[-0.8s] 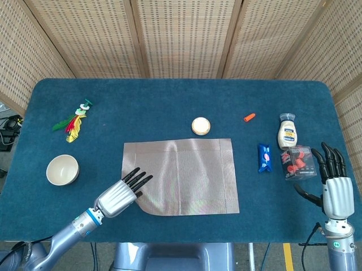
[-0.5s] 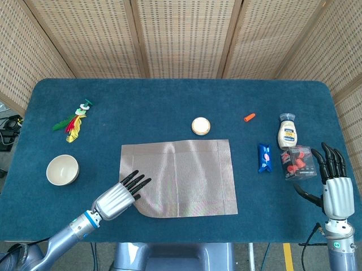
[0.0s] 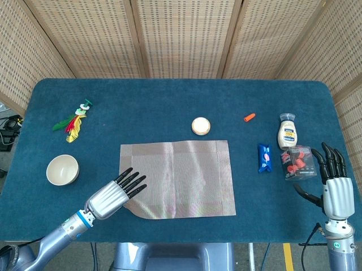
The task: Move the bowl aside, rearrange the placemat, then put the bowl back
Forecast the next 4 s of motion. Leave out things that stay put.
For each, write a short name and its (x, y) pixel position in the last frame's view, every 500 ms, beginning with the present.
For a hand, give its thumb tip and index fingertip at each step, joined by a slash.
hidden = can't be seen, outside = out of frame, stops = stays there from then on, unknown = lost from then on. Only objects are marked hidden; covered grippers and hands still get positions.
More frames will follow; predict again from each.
cream bowl: (62, 170) (62, 170) (62, 170) (63, 170) (64, 169) (67, 167) (72, 161) (114, 157) (157, 167)
left robot hand: (132, 198)/(146, 186) (100, 199)/(115, 177) (62, 197)/(72, 171) (46, 192)/(51, 168) (56, 181)/(58, 157) (62, 177)/(63, 151) (66, 171)/(67, 143) (107, 165)/(113, 138) (148, 172)/(159, 148)
right robot hand: (295, 185)/(313, 150) (292, 186)/(308, 151) (289, 188)/(304, 153) (287, 189)/(301, 154) (288, 189)/(302, 154) (288, 188)/(304, 154) (289, 187)/(304, 153) (292, 186)/(309, 152) (296, 185)/(314, 150)

